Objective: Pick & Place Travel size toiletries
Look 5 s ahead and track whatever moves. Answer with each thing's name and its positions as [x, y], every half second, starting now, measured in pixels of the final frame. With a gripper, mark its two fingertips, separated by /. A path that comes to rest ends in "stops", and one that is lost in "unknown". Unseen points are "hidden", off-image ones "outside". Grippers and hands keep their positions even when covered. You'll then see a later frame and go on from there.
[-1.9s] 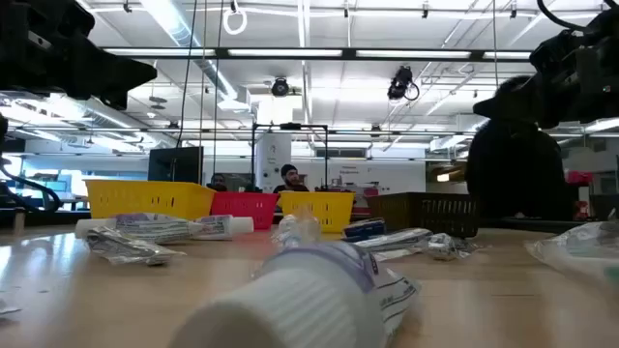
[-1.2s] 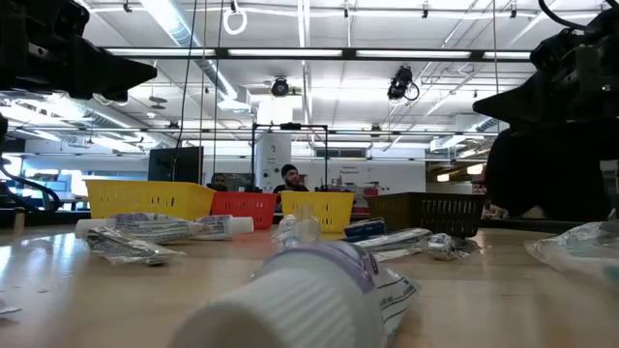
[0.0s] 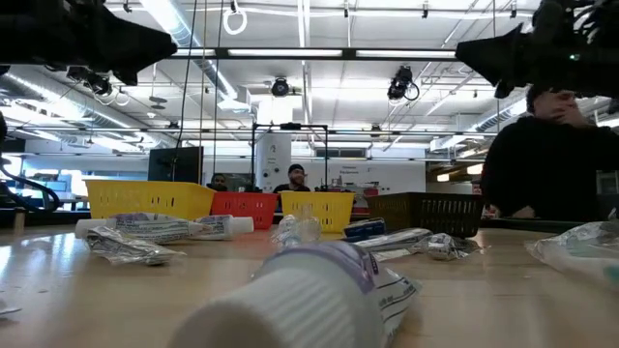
plastic-wrapped nail clipper: [131, 247] [131, 247] [131, 247] [131, 247] [131, 247] [135, 247] [144, 247] [163, 211] [189, 150] [174, 171] hidden
robot's left gripper: [177, 45]/[172, 37] [209, 41]/[197, 29] [227, 73]/[201, 55] [199, 184]/[165, 173] [157, 229]/[114, 223] [144, 241]/[99, 242] [143, 252]/[100, 257] [150, 244]/[135, 246] [177, 148]/[169, 149] [156, 164]/[153, 165] [152, 199]/[147, 202]
robot's right gripper: [453, 48]/[452, 53] [405, 43]/[401, 54] [400, 69]/[394, 81] [403, 66]/[397, 77] [404, 67]/[396, 80] [404, 72]/[397, 83] [404, 72]/[397, 83] [405, 76]/[398, 87] [405, 78]/[398, 88] [405, 83]/[398, 93] [402, 86]/[397, 96]

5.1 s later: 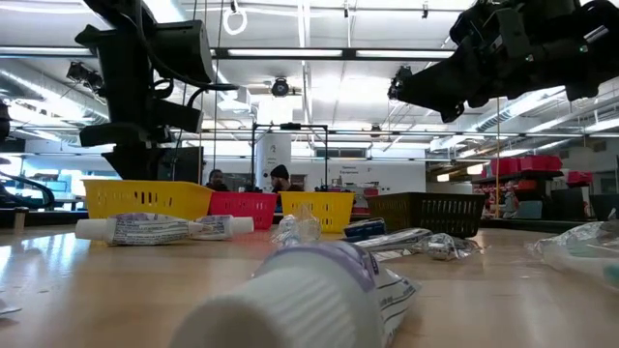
white toothpaste tube: [140, 229] [140, 229] [140, 229] [139, 229] [130, 227] [123, 225] [122, 219] [166, 154] [232, 132] [247, 164] [244, 173]
robot's left gripper: [153, 199]/[147, 202] [185, 170]/[180, 172] [196, 146]/[186, 133] [188, 210]/[174, 213] [190, 213]/[174, 214] [177, 240]/[157, 249] [169, 242]/[164, 244] [212, 178]/[210, 178] [261, 143]/[261, 144] [271, 171]/[271, 172] [262, 175]/[262, 176]
robot's right gripper: [402, 86]/[397, 97] [403, 86]/[397, 98] [405, 98]/[400, 109] [405, 99]/[400, 110] [405, 99]/[400, 110] [405, 99]/[401, 111] [405, 99]/[401, 110] [405, 99]/[400, 110] [405, 100]/[401, 110] stops

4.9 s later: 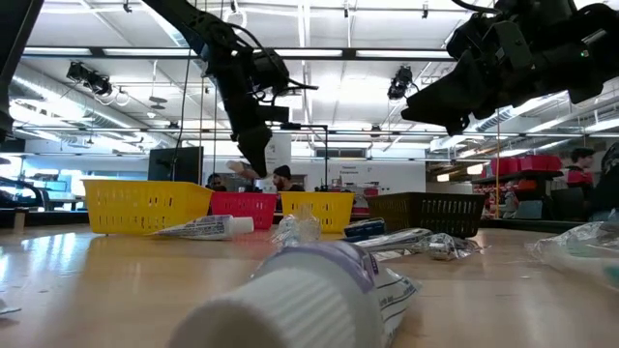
white toothpaste tube: [245, 171] [243, 179] [241, 189] hidden hidden hidden hidden hidden hidden hidden hidden
robot's left gripper: [264, 174]/[264, 175] [258, 182]/[258, 183] [254, 197]/[255, 198] [257, 198]/[258, 198] [257, 198]/[259, 199] [260, 167]/[262, 168] [243, 97]/[241, 93] [241, 107]/[235, 103] [241, 134]/[237, 131] [255, 121]/[253, 117] [259, 117]/[258, 111]
robot's right gripper: [407, 104]/[402, 115] [407, 104]/[402, 115] [406, 104]/[402, 114] [407, 103]/[401, 115] [407, 102]/[401, 115] [407, 103]/[401, 115] [407, 101]/[401, 114] [405, 97]/[400, 110] [416, 56]/[400, 76] [574, 73]/[535, 97] outside

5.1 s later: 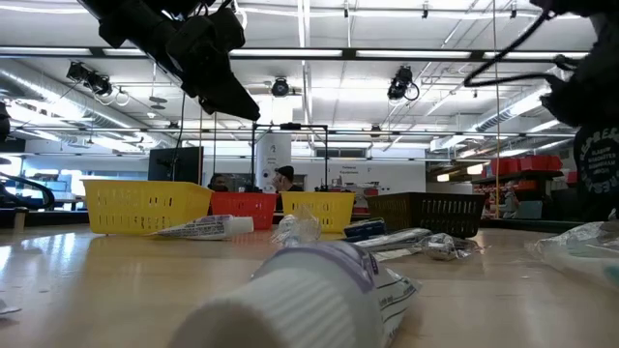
plastic-wrapped toothbrush: hidden hidden hidden [584, 194] [440, 123] [359, 117] [332, 169] [327, 199] stops
robot's right gripper: outside outside outside outside [411, 94]/[413, 96] [359, 105]/[360, 107] [328, 166]/[331, 168] [319, 168]/[329, 176] [310, 135]/[322, 146] [304, 108]/[306, 121] [323, 93]/[309, 106]

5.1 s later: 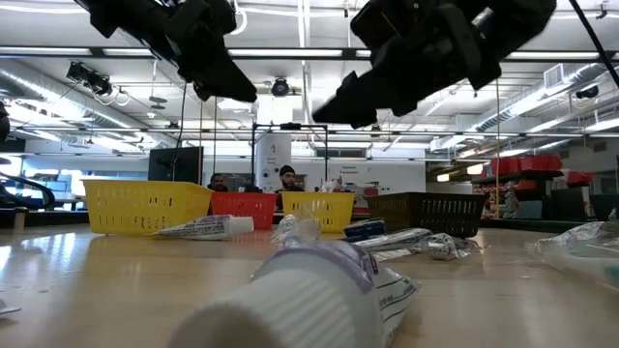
dark blue razor: [366, 232] [366, 232] [365, 233] [361, 236] [352, 223] [356, 145] [398, 159] hidden hidden hidden hidden
plastic-wrapped toothbrush: [296, 233] [296, 233] [296, 233] [291, 234] [270, 237] [255, 239] stops
robot's left gripper: [256, 98]/[255, 92] [250, 88]/[250, 81] [243, 98]/[242, 91] stops
robot's right gripper: [332, 110]/[316, 121] [340, 160]/[319, 167] [356, 227]/[331, 227] [366, 250]/[349, 249] [356, 245]/[348, 244] [348, 135]/[343, 136] [398, 160]/[401, 160] [410, 199]/[414, 199] [412, 203]/[419, 203] [367, 144]/[370, 149] [415, 142]/[393, 156]

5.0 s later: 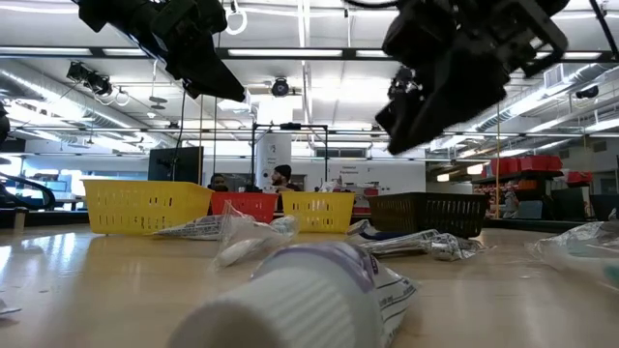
plastic-wrapped nail clipper: [399, 243] [395, 239] [386, 234] [358, 194] [319, 135] [309, 132] [304, 123] [300, 114] [285, 118] [230, 141] [174, 172]
plastic-wrapped nail clipper: [452, 246] [456, 245] [466, 246] [472, 248] stops
robot's left gripper: [244, 98]/[243, 92] [244, 98]/[243, 92] [244, 98]/[243, 92] [245, 97]/[245, 90] [262, 106]/[263, 100] [287, 115]/[283, 112] [288, 110]/[282, 106] [287, 106]/[285, 105] [280, 118]/[279, 118] [209, 134]/[209, 133] [169, 182]/[169, 182]
robot's right gripper: [415, 142]/[393, 156] [431, 236]/[400, 241] [430, 242]/[406, 244] [393, 212]/[385, 213] [332, 138]/[332, 141] [323, 135]/[325, 140] [312, 113]/[312, 119] [311, 112]/[312, 119] [313, 114]/[315, 129] [320, 133]/[325, 146] [322, 138]/[327, 149]

